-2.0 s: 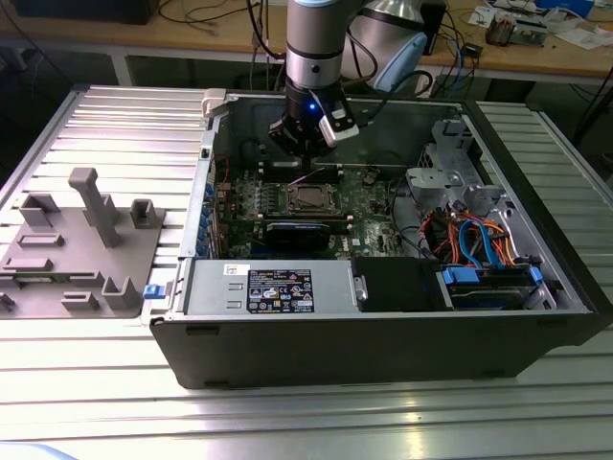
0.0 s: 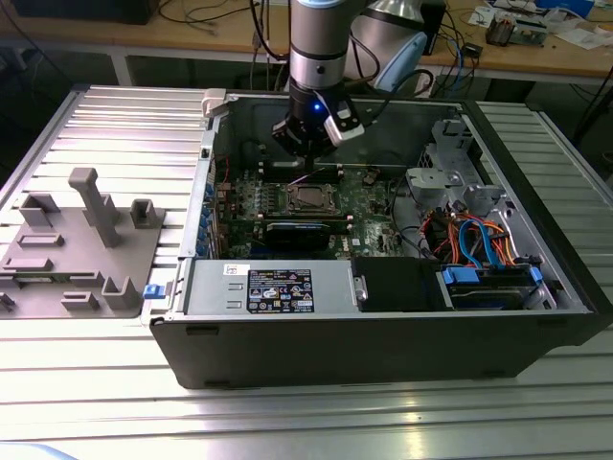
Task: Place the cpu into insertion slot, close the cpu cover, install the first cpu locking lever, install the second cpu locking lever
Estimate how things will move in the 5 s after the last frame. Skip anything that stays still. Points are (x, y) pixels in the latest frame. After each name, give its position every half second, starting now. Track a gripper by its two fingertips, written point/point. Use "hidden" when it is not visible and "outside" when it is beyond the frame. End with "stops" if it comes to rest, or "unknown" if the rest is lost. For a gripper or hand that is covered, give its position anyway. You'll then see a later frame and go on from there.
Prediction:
gripper: (308, 170)/(307, 170) (309, 170)/(308, 170) (310, 170)/(310, 170) (313, 171)/(313, 171) (314, 172)/(314, 172) (315, 173)/(315, 173) (316, 175)/(316, 175) (316, 176)/(316, 176) stops

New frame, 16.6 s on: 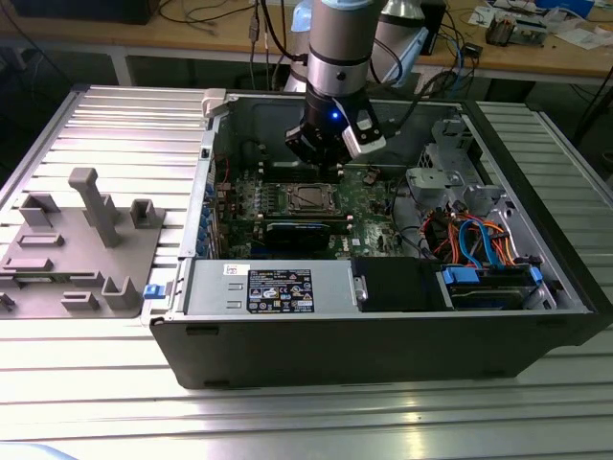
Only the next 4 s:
gripper: (322, 176)/(321, 176) (322, 182)/(322, 182) (323, 183)/(322, 183) (323, 183)/(322, 183) (322, 183)/(322, 183) (322, 185)/(322, 185) (323, 190)/(322, 190) (317, 197)/(316, 197) (309, 198)/(308, 198)

